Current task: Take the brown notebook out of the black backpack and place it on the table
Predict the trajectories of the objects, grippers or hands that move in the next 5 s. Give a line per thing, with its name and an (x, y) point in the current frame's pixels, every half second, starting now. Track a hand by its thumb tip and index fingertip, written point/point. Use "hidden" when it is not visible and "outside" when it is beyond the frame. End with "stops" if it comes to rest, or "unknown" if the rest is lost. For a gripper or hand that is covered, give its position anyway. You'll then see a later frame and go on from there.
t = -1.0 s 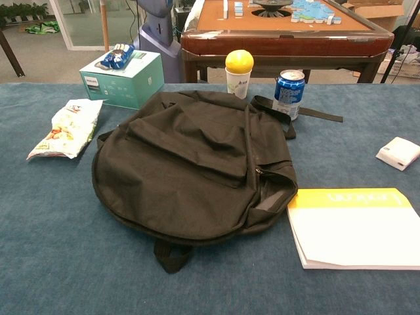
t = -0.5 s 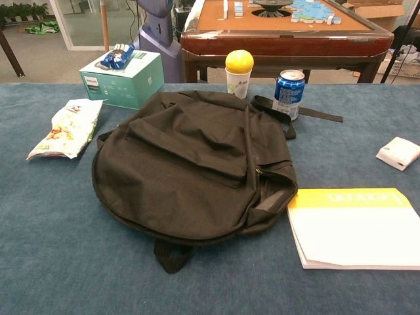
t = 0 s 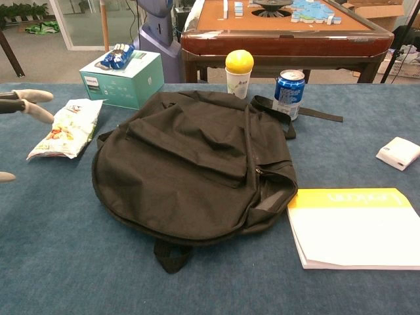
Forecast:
black backpack: (195, 169) (195, 169) (196, 168) (196, 169) (195, 169) (197, 166) (198, 161) (197, 159) stops
left robot hand: (15, 177)/(53, 121) (77, 187)/(122, 127) (116, 195)/(161, 144) (138, 159)/(158, 139) (151, 117)/(165, 109) (170, 94)/(178, 89) (174, 80)/(179, 77) (169, 75)/(174, 72) (166, 75)/(172, 72) (164, 75)/(169, 72) (161, 75)/(167, 72)
right robot hand: outside outside outside outside outside outside (385, 201)/(342, 163) (327, 213)/(290, 179) (265, 224)/(235, 192) (239, 227)/(211, 193) (229, 227)/(200, 194)

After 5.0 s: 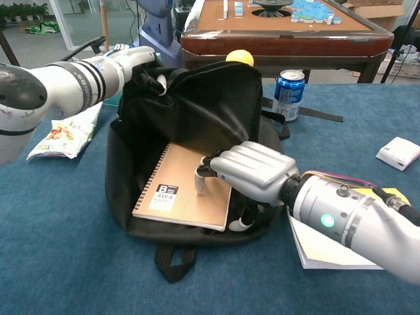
black backpack: (195, 157) (192, 156) (190, 154) (186, 151) (184, 149) (184, 147) (184, 147) (185, 155) (186, 164) (185, 165) (181, 167)
brown spiral notebook: (188, 184) (184, 184) (182, 182) (177, 176) (174, 168) (175, 161) (194, 142) (258, 72) (346, 58) (362, 83) (343, 118)
left robot hand: (161, 75)/(167, 72) (159, 75)/(164, 72) (156, 73)/(161, 70) (152, 73)/(157, 69) (149, 72)/(154, 68) (147, 69)/(153, 65) (145, 71)/(151, 67) (147, 79)/(152, 75) (159, 109)/(169, 79) (146, 87)/(142, 66) (117, 75)/(114, 58)
right robot hand: (229, 227)/(200, 194) (220, 226)/(190, 192) (216, 224)/(184, 186) (204, 211)/(178, 180) (198, 192)/(179, 171) (195, 168)/(185, 156) (225, 115)/(215, 95) (327, 21)/(317, 16) outside outside (382, 72)/(374, 46)

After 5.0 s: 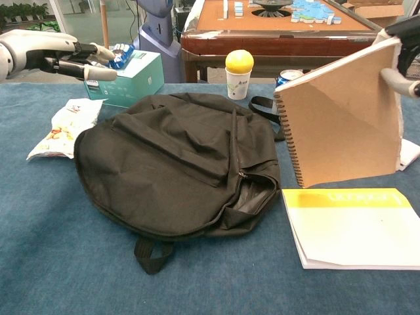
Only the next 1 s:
brown spiral notebook: (343, 118) (302, 114) (252, 186)
left robot hand: (117, 75)/(114, 58) (107, 72)/(104, 56) (88, 76)/(86, 42)
right robot hand: (382, 72)/(374, 46) (325, 81)/(310, 10) (353, 45)/(348, 0)

